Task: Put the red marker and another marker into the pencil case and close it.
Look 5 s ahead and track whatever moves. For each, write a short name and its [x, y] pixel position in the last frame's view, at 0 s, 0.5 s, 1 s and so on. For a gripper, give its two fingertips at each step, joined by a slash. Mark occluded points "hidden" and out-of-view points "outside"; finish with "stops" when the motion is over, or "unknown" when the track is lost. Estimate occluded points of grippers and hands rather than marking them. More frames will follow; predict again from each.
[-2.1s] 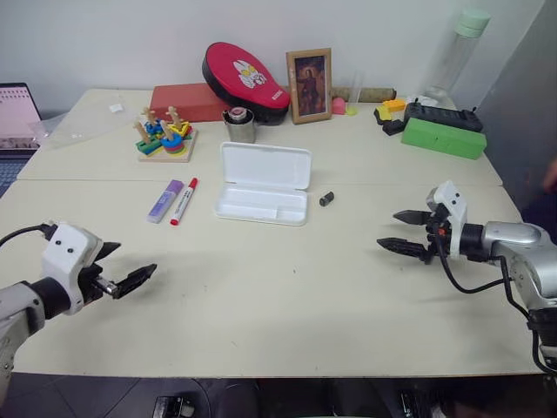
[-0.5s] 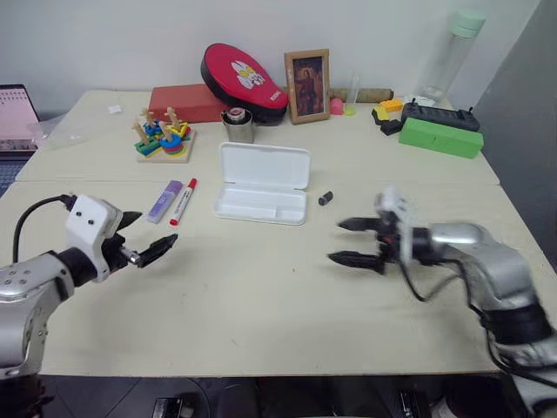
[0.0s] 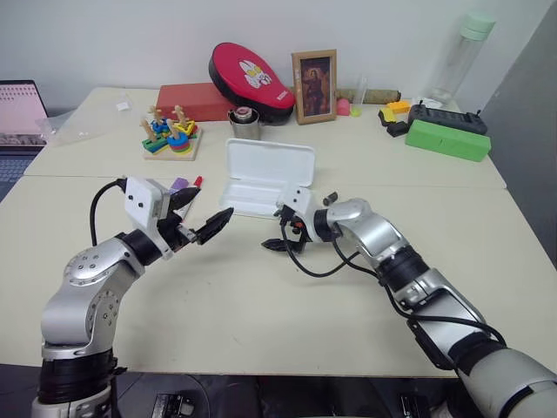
white plastic pencil case: [268, 179] [267, 178] [263, 193] [258, 212] [253, 226] [253, 226] [252, 226] [254, 226] [256, 226] [252, 226] [250, 226]
red and white marker: [188, 200] [188, 200] [188, 200] [188, 200] [188, 200] [188, 200] [192, 201] [169, 125] [192, 144] [246, 237] [248, 235]
left gripper: [201, 189]/[233, 209] [207, 184]/[241, 203] [194, 186]/[229, 203] [174, 194]/[211, 208] [156, 202]/[193, 211] [169, 211]/[203, 217] [181, 212]/[198, 215] [157, 144]/[169, 149] [174, 156]/[183, 165] [225, 233]/[226, 243] [212, 183]/[227, 205]
right gripper: [274, 214]/[261, 244] [280, 196]/[266, 224] [280, 224]/[273, 244] [278, 246]/[274, 256] [276, 254]/[273, 266] [278, 215]/[272, 250] [280, 182]/[269, 221] [286, 164]/[275, 203] [302, 162]/[292, 201] [320, 167]/[310, 206] [317, 154]/[304, 192]

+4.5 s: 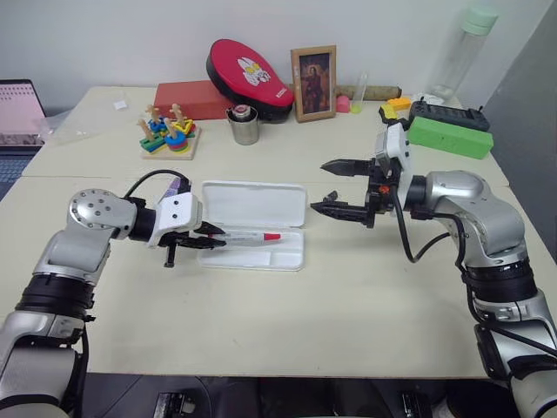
purple highlighter: [170, 199] [166, 200] [164, 201] [167, 200] [168, 199] [172, 184] [200, 146] [238, 252] [238, 255] stops
left gripper: [225, 233]/[226, 243] [212, 183]/[227, 205] [178, 153]/[207, 177] [120, 192]/[156, 196] [147, 208]/[175, 212] [158, 193]/[174, 198] [181, 155]/[197, 168] [221, 244]/[221, 261] [229, 235]/[231, 255] [264, 179]/[280, 213] [275, 156]/[300, 189]
right gripper: [320, 167]/[310, 206] [317, 154]/[304, 192] [308, 136]/[292, 175] [285, 120]/[266, 158] [278, 127]/[260, 167] [285, 130]/[268, 170] [308, 141]/[297, 183] [316, 165]/[308, 207] [322, 174]/[310, 211] [339, 185]/[317, 205] [342, 184]/[319, 198]

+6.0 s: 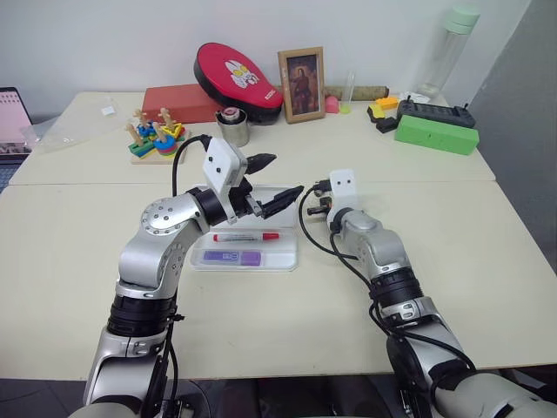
small black cylindrical object: hidden hidden hidden hidden hidden [301, 173] [269, 249] [276, 258] [280, 261] stops
left gripper: [277, 157]/[304, 187] [271, 156]/[299, 186] [264, 155]/[293, 184] [258, 153]/[286, 183] [252, 169]/[278, 201] [239, 199]/[261, 234] [221, 237]/[238, 274] [223, 231]/[241, 269] [220, 216]/[240, 252] [195, 182]/[226, 207] [194, 200]/[222, 228]
right gripper: [338, 192]/[316, 192] [339, 192]/[311, 190] [340, 192]/[306, 190] [342, 192]/[301, 189] [328, 172]/[308, 172] [306, 174]/[300, 179] [273, 244]/[270, 252] [279, 243]/[274, 260] [278, 213]/[269, 241] [268, 161]/[265, 165] [259, 195]/[255, 198]

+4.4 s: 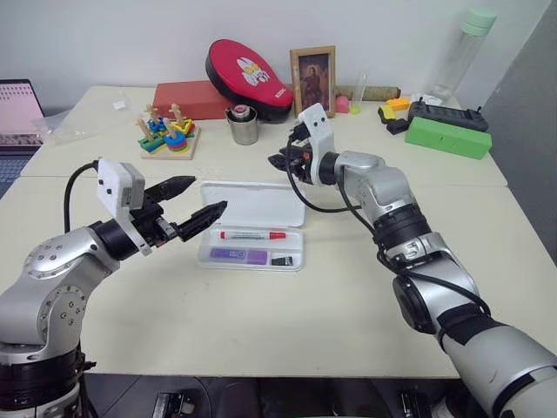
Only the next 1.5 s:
white plastic pencil case: [251, 226] [251, 233] [250, 246] [250, 249]
left gripper: [196, 179]/[227, 203] [194, 198]/[223, 226] [193, 210]/[221, 239] [154, 208]/[187, 229]
right gripper: [271, 156]/[267, 159] [259, 184]/[255, 187] [259, 239]/[257, 243] [312, 205]/[306, 219]

